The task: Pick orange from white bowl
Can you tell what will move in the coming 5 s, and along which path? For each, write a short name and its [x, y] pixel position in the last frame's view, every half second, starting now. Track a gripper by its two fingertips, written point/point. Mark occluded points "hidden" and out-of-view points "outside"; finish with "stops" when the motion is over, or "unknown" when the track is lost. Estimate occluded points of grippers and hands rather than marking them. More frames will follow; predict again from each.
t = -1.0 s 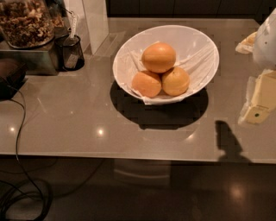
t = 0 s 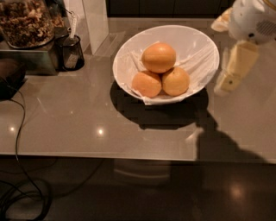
large orange: [159, 57] [159, 57] [159, 57] [159, 57] [158, 57] [158, 57] [158, 57] [157, 57] [157, 57] [158, 56] [163, 53]
robot gripper: [218, 94]/[212, 27] [197, 74]/[192, 15] [192, 74]/[189, 16] [182, 73]/[178, 21] [174, 75]/[170, 28] [165, 78]/[163, 36] [157, 81]/[157, 44] [155, 78]/[156, 46] [154, 74]/[155, 48] [156, 73]/[157, 47] [161, 71]/[162, 43]

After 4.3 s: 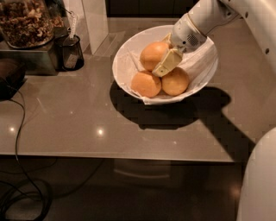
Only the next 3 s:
large orange: [157, 57] [162, 54] [167, 51] [175, 49] [181, 50] [190, 55] [212, 63]
robot gripper: [154, 74]/[155, 48] [159, 72]/[160, 44] [164, 70]/[165, 40] [171, 69]/[173, 37] [176, 71]/[179, 37] [185, 77]/[188, 40] [204, 88]/[210, 47]

